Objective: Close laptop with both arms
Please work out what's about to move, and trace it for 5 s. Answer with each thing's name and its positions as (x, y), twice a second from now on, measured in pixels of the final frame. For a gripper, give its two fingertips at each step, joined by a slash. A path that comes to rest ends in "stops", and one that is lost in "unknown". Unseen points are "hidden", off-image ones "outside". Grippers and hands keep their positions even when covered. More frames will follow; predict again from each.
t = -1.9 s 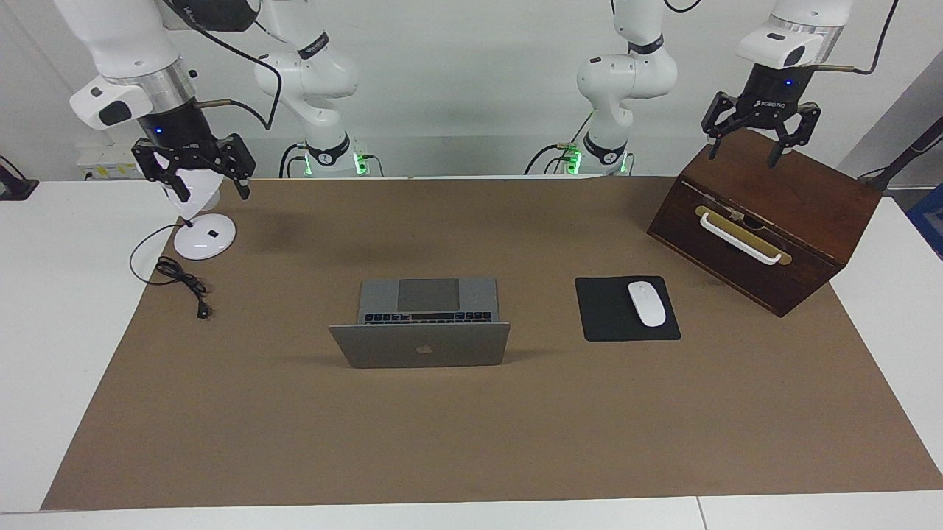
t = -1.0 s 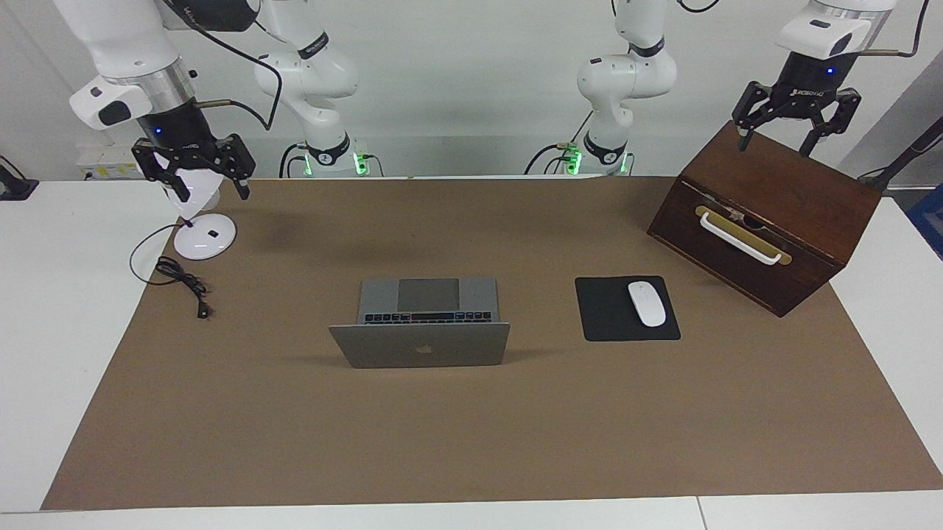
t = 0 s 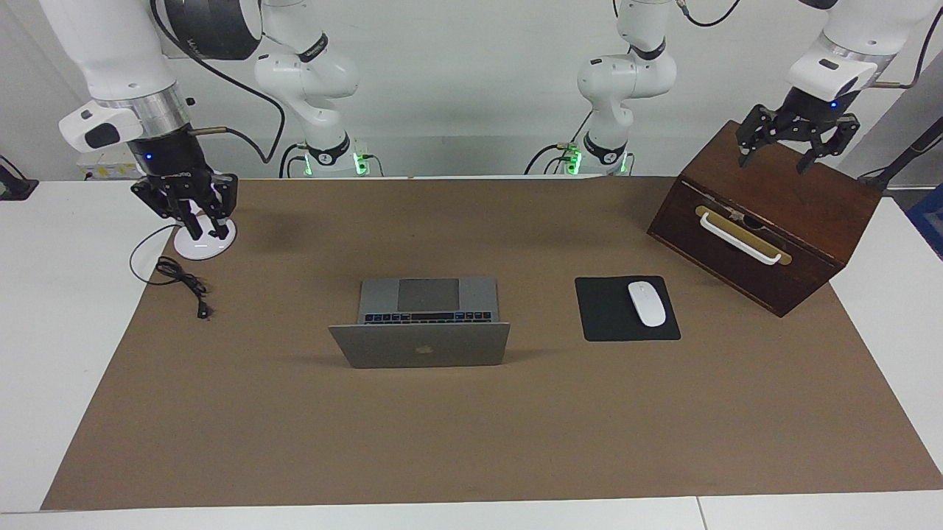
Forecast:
robot's left gripper: (746, 163)/(800, 168) (745, 163)/(799, 168) (744, 162)/(798, 167) (743, 162)/(796, 168) (742, 163)/(795, 168) (742, 163)/(795, 168) (755, 170)/(773, 172) (762, 175)/(763, 175) (724, 198)/(724, 198) (705, 212)/(705, 212) (695, 221)/(696, 221)
robot's right gripper: (199, 237)/(223, 237) (202, 239)/(226, 239) (193, 240)/(235, 239) (192, 237)/(249, 235) (200, 246)/(257, 243) (240, 263)/(297, 259) (245, 268)/(301, 264) (244, 273)/(289, 270) (247, 280)/(247, 280) (223, 297)/(224, 297) (249, 314)/(250, 314)

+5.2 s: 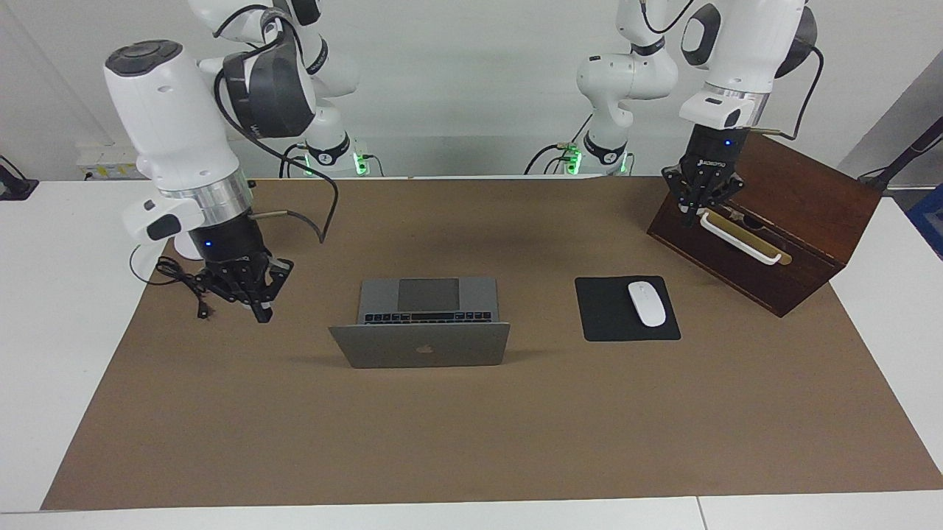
robot's left gripper: (687, 224)/(687, 224) (656, 224)/(657, 224) (624, 223)/(625, 223) (583, 224)/(583, 225) (556, 247)/(556, 248) (537, 277)/(538, 277) (529, 285)/(529, 285) (515, 291)/(515, 292) (503, 298)/(503, 298) (494, 298)/(494, 299) (493, 299)/(493, 300)
robot's right gripper: (267, 320)/(267, 320) (329, 338)/(329, 338) (375, 346)/(376, 346) (399, 347)/(400, 347) (388, 356)/(389, 356) (387, 359)/(387, 359) (394, 355)/(395, 355) (400, 339)/(401, 339) stops

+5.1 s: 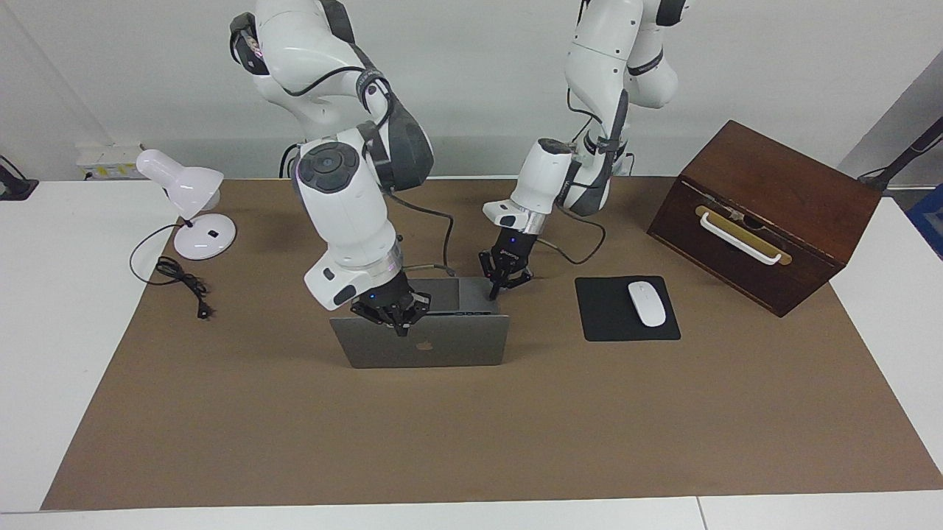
robot's right gripper: (402, 333)/(403, 333) (406, 317)/(407, 317) (408, 307)/(408, 307) (410, 300)/(410, 300) (406, 297)/(407, 297) (404, 295)/(405, 295) (405, 296)/(405, 296) stops

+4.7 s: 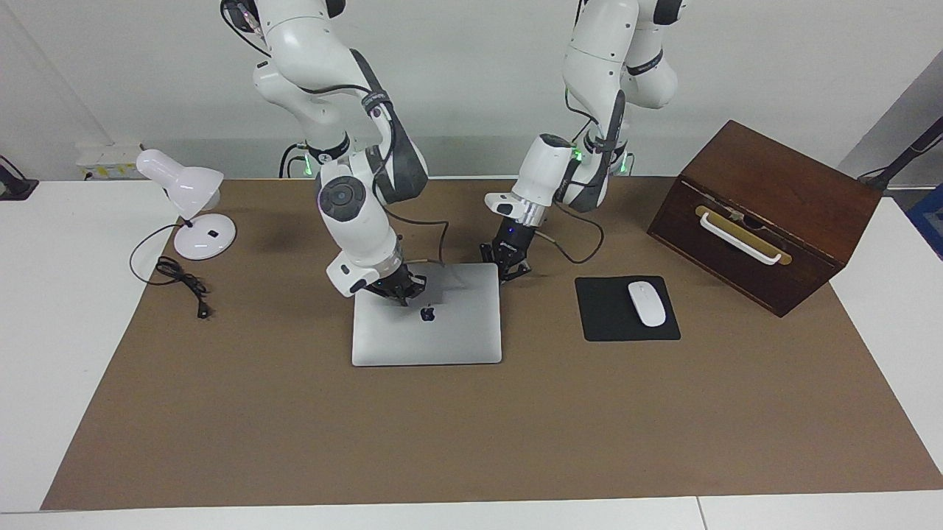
robot's right gripper: (405, 303)/(405, 303) (405, 303)/(405, 303) (405, 304)/(405, 304) (405, 304)/(405, 304) (405, 304)/(405, 304) (397, 297)/(398, 297) (385, 302)/(386, 302) (362, 306)/(364, 306) (323, 301)/(359, 300) (305, 293)/(355, 291) (284, 270)/(336, 270)

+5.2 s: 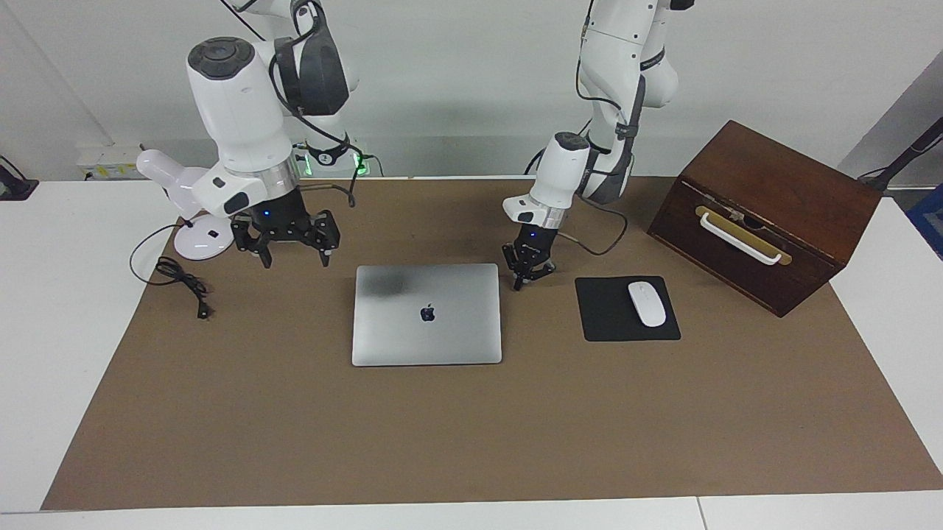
robot's left gripper: (517, 290)/(518, 290) (532, 276)/(533, 276) (536, 267)/(536, 268) (542, 266)/(542, 266) (565, 254)/(565, 254) (594, 237)/(595, 237) (621, 225)/(632, 228) (652, 203)/(701, 210) (683, 188)/(735, 192) (700, 183)/(752, 186) (715, 183)/(767, 185)
robot's right gripper: (270, 264)/(323, 263) (225, 245)/(281, 244) (219, 233)/(276, 232) (204, 230)/(261, 228) (200, 225)/(258, 224) (203, 218)/(259, 216) (205, 216)/(260, 214) stops

